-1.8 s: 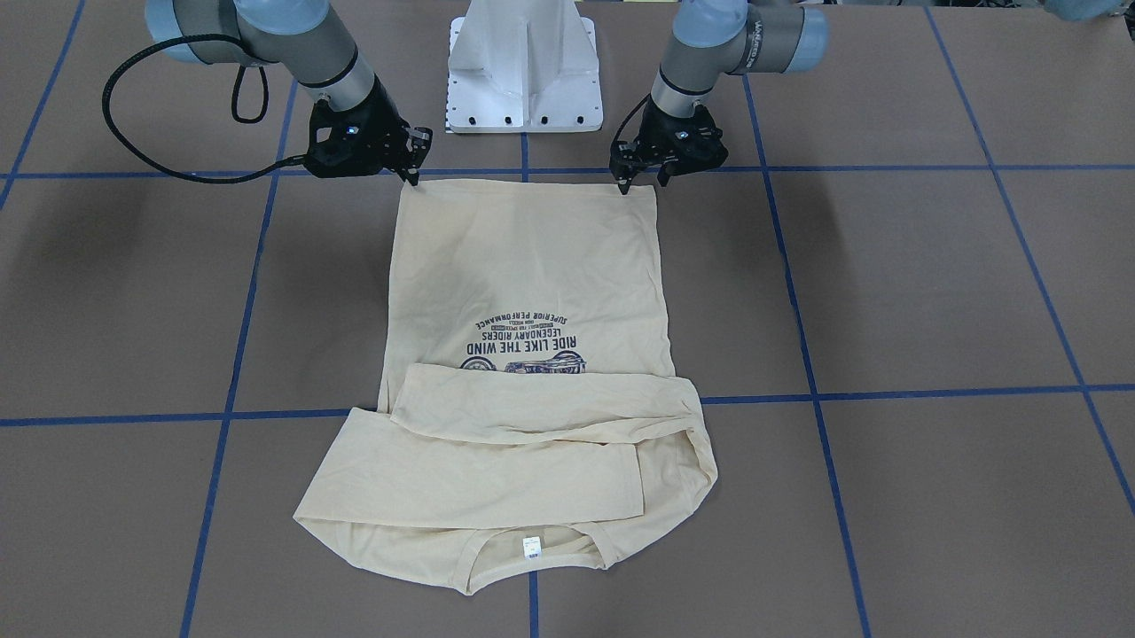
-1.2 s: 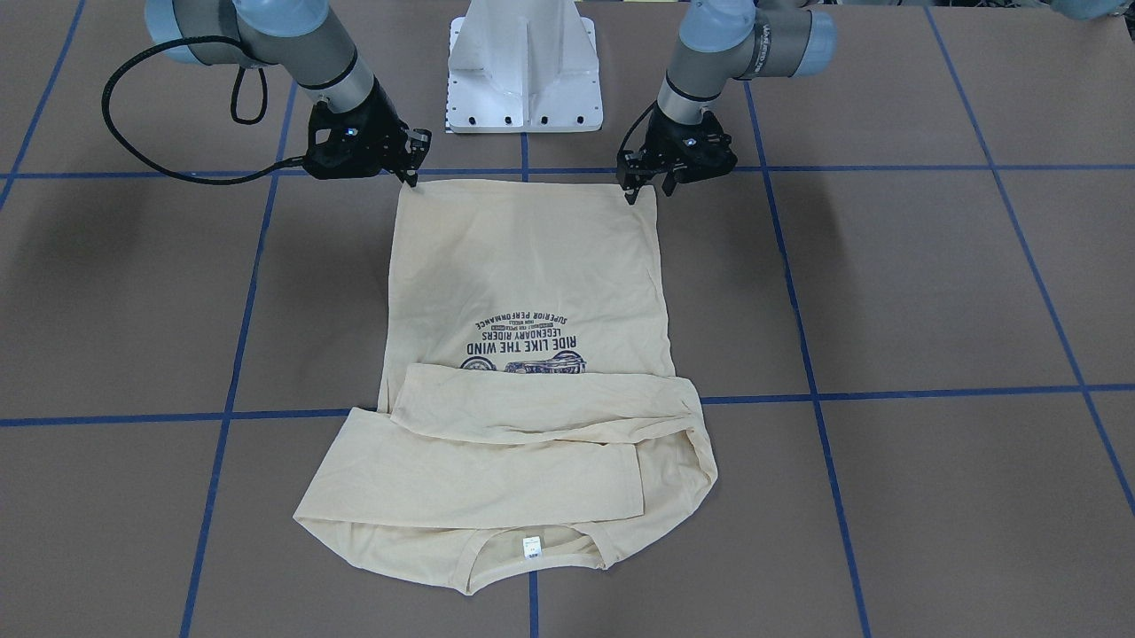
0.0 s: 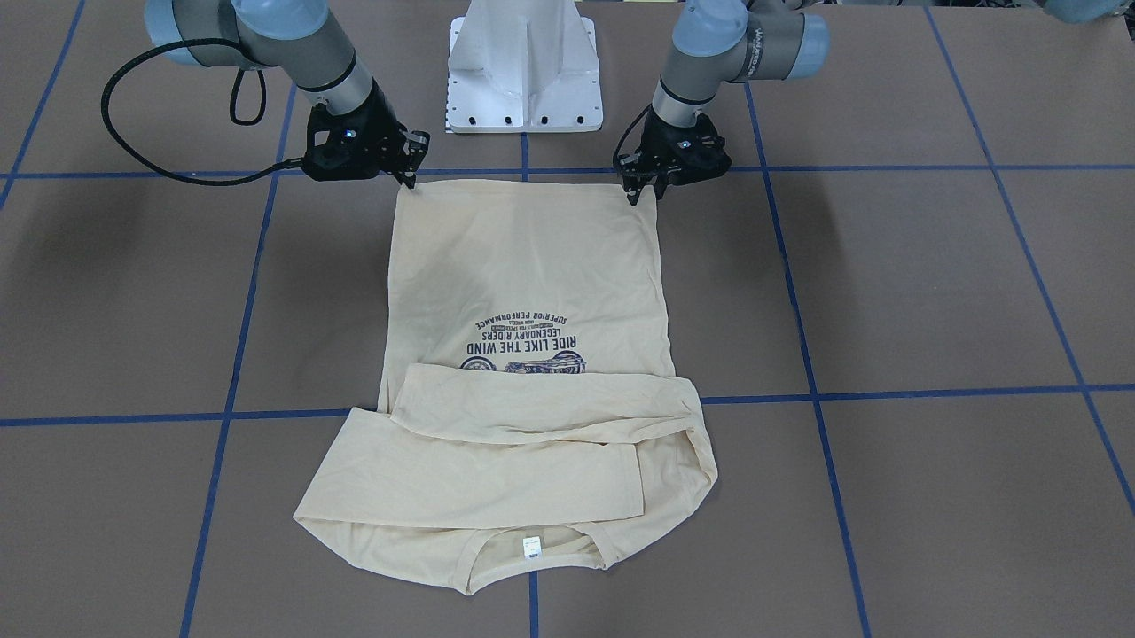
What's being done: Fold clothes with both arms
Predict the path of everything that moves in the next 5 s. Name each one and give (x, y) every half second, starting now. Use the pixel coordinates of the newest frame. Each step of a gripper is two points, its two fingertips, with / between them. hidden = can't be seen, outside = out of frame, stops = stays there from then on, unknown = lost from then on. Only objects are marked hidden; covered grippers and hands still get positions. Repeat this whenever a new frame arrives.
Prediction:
cream long-sleeve shirt: (521, 390) (521, 390) (521, 389) (516, 380) (511, 353) (506, 318) (503, 319) (502, 352) (502, 365) (502, 375) (502, 377)
robot's left gripper: (656, 197)/(629, 203) (648, 200)/(636, 202) (643, 194)/(642, 194) (636, 171)/(635, 171) (621, 136)/(619, 136) (613, 92)/(612, 92) (625, 116)/(625, 116) (665, 206)/(664, 206) (678, 304)/(677, 304) (668, 380)/(666, 380) (672, 418)/(671, 418)
robot's right gripper: (411, 185)/(410, 185) (411, 186)/(410, 186) (410, 186)/(409, 186) (400, 177)/(399, 177) (387, 124)/(386, 124) (391, 105)/(390, 105) (367, 156)/(366, 156) (351, 230)/(350, 229) (340, 323)/(339, 323) (347, 372)/(346, 371) (345, 401)/(344, 400)

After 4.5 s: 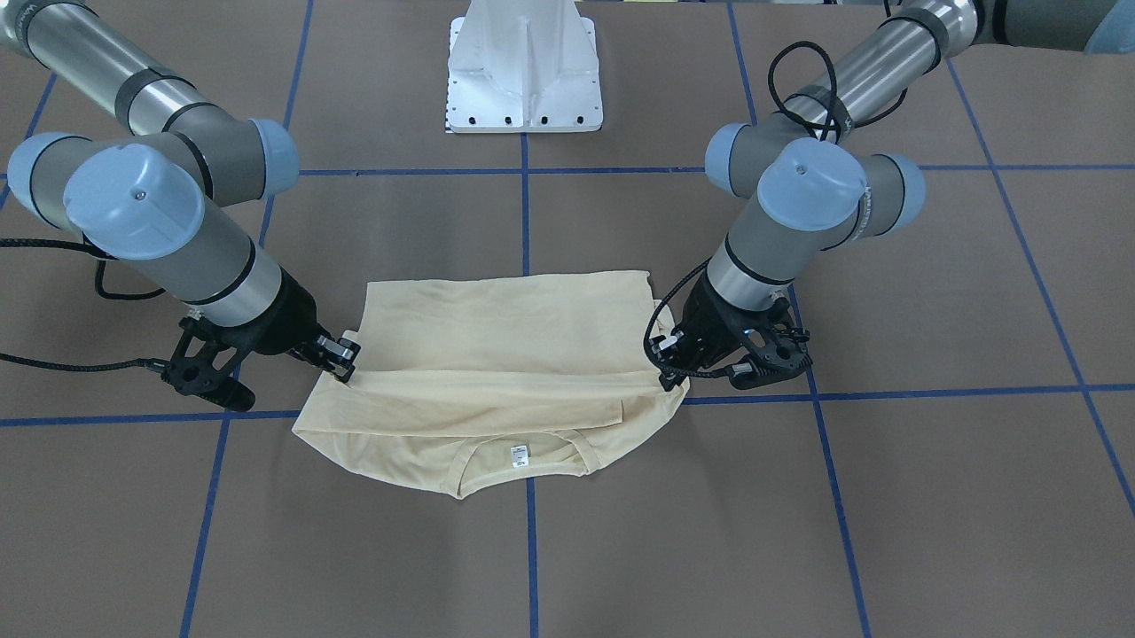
robot's left gripper: (667, 383)/(666, 383) (673, 418)/(671, 419) (675, 422)/(674, 422) (664, 418)/(663, 418) (678, 409)/(647, 415) (696, 386)/(639, 395) (694, 377)/(637, 384) (694, 377)/(636, 384) (695, 378)/(637, 384) (703, 381)/(646, 389) (703, 381)/(646, 389)
robot's right gripper: (347, 374)/(346, 373) (345, 402)/(344, 401) (339, 412)/(338, 412) (353, 410)/(352, 410) (370, 415)/(340, 405) (377, 377)/(319, 364) (379, 318)/(325, 309) (390, 299)/(336, 291) (395, 295)/(353, 290) (397, 294)/(366, 290) (387, 291)/(383, 290)

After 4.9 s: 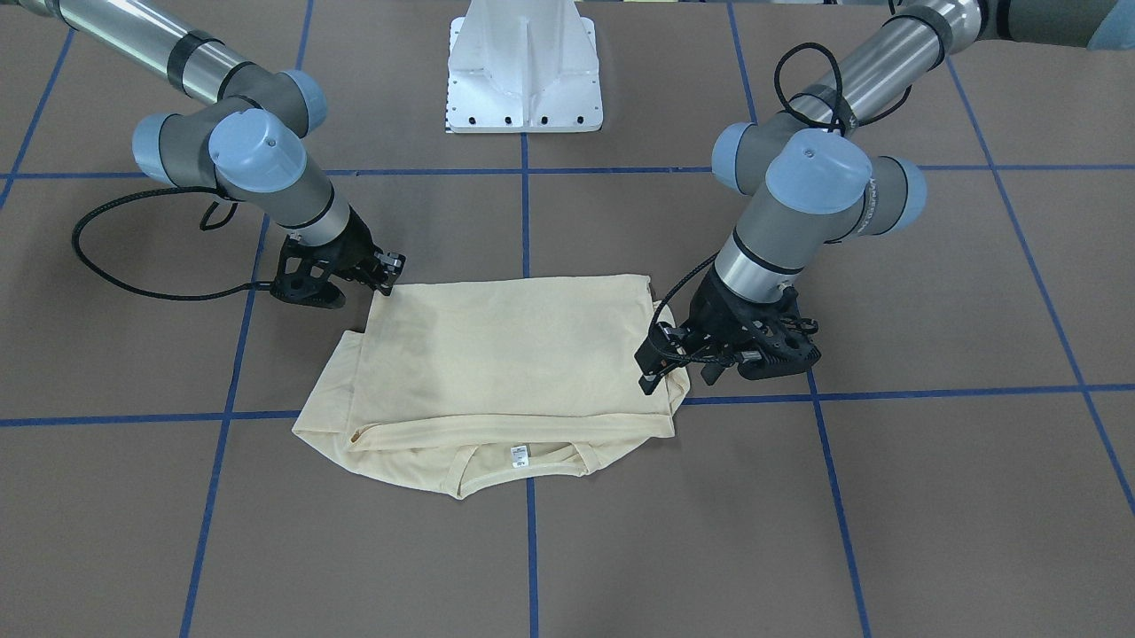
cream long-sleeve shirt: (502, 379) (472, 359) (443, 339) (419, 308) (401, 266) (396, 242) (399, 230) stops
robot's left gripper: (703, 381)/(646, 389) (701, 381)/(644, 388) (700, 379)/(642, 386) (699, 377)/(642, 385) (700, 376)/(643, 383) (709, 363)/(652, 370) (710, 360)/(653, 366) (702, 354)/(644, 358) (635, 289)/(578, 283) (590, 233)/(537, 227) (581, 218)/(531, 215)
robot's right gripper: (388, 291)/(383, 291) (381, 281)/(379, 281) (340, 245)/(338, 244) (295, 205)/(294, 204) (315, 139)/(313, 139) (371, 89)/(370, 89) (379, 83)/(374, 82) (391, 117)/(346, 101) (363, 163)/(311, 150) (317, 205)/(261, 199) (299, 231)/(241, 227)

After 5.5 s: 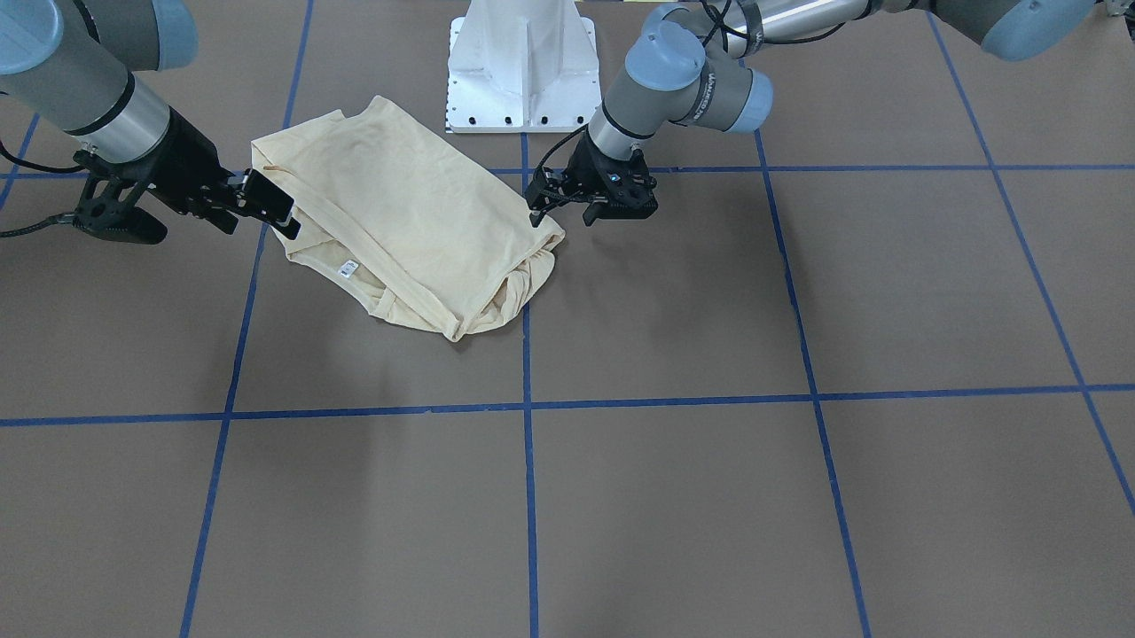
robot's left gripper: (583, 224)/(534, 224) (577, 228)/(534, 228) (570, 237)/(533, 237) stops

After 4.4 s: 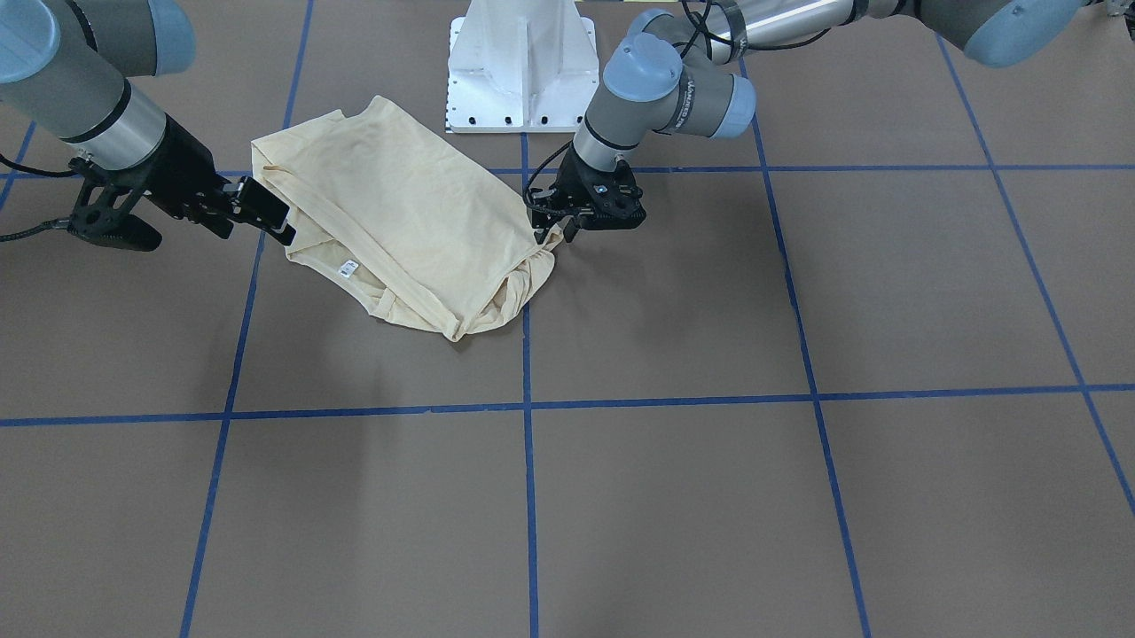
cream long-sleeve shirt: (401, 223) (401, 223) (401, 223) (401, 223) (401, 223) (402, 224) (416, 237) (436, 258) (464, 288) (480, 311) (497, 334)
robot's left gripper: (564, 240)/(538, 241) (565, 239)/(536, 241) (563, 237)/(531, 238) (559, 234)/(528, 235) (544, 235)/(540, 235) (542, 232)/(541, 232) (552, 253)/(551, 253) (566, 305)/(564, 305) (578, 369)/(576, 369) (593, 435)/(591, 436) (600, 450)/(597, 451)
robot's right gripper: (291, 240)/(233, 234) (290, 241)/(233, 235) (290, 242)/(232, 236) (289, 243)/(231, 236) (286, 246)/(229, 239) (283, 248)/(226, 240) (277, 249)/(220, 242) (273, 251)/(217, 243) (268, 256)/(211, 248) stops

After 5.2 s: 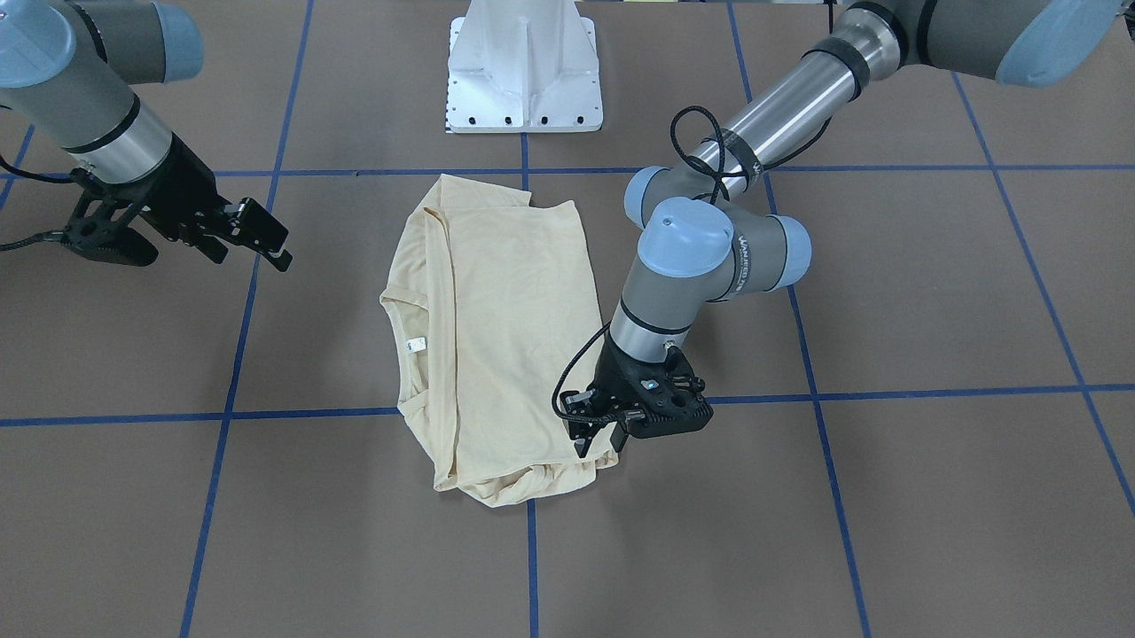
robot's left gripper: (611, 448)/(582, 452) (682, 401)/(618, 405) (738, 332)/(676, 332) (743, 320)/(681, 320) (740, 322)/(679, 322) (734, 321)/(672, 320) (729, 320)/(668, 320) (722, 319)/(661, 318) (714, 317)/(653, 315) (708, 319)/(647, 317) (705, 318)/(644, 316)
robot's right gripper: (288, 266)/(228, 259) (343, 255)/(279, 259) (422, 236)/(357, 242) (457, 238)/(395, 243) (458, 233)/(399, 241) (454, 236)/(396, 243) (445, 238)/(388, 245) (439, 241)/(382, 248) (429, 246)/(371, 253) (413, 252)/(354, 259) (393, 258)/(333, 264)

